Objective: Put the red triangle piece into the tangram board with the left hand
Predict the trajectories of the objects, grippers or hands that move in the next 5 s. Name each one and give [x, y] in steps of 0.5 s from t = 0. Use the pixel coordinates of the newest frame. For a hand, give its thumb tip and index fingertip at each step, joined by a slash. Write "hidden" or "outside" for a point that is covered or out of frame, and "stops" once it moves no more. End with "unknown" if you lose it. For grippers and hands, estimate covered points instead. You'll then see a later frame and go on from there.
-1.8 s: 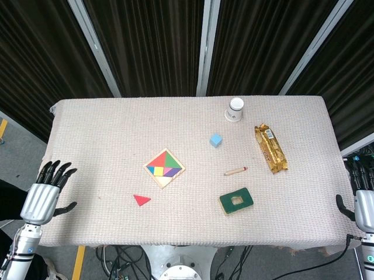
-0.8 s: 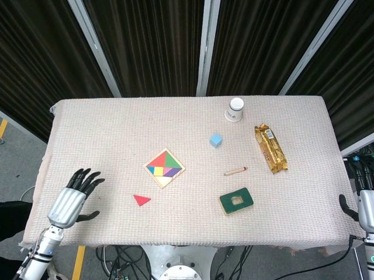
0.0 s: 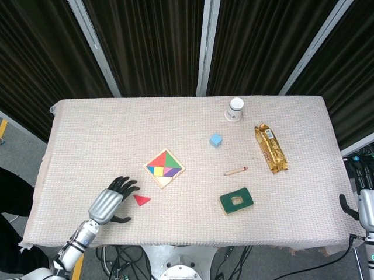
red triangle piece: [141, 200] [141, 200] [141, 200] [141, 200] [141, 199] [141, 198] [141, 198] [143, 192] [150, 184] [160, 183] [162, 181]
left robot hand: [130, 218]/[140, 188] [134, 214]/[143, 187] [138, 210]/[146, 187] [140, 209]/[146, 189] [140, 206]/[145, 191] [140, 205]/[143, 193] [140, 205]/[142, 194] [142, 199]/[143, 188] [149, 191]/[150, 180] [160, 190]/[160, 178] [162, 187]/[161, 176]
right robot hand: [341, 195]/[350, 161] [341, 195]/[350, 161] [341, 195]/[349, 161] [343, 195]/[352, 162] [345, 195]/[353, 162] [345, 195]/[353, 162] [344, 195]/[352, 163] [345, 195]/[353, 163] [344, 194]/[353, 162] [347, 195]/[356, 163] [348, 195]/[358, 164]

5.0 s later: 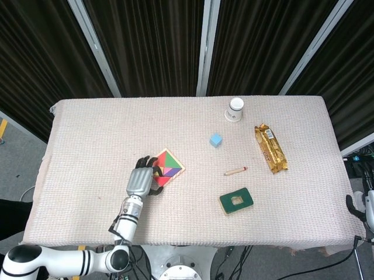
left robot hand: [162, 187]/[161, 176] [163, 186]/[162, 175] [163, 186]/[162, 174] [164, 187]/[163, 176] [165, 187]/[164, 176] [166, 186]/[167, 170] [169, 185]/[170, 166] [171, 184]/[172, 165] [169, 182]/[169, 164] [167, 180]/[167, 161] [165, 177]/[166, 158]

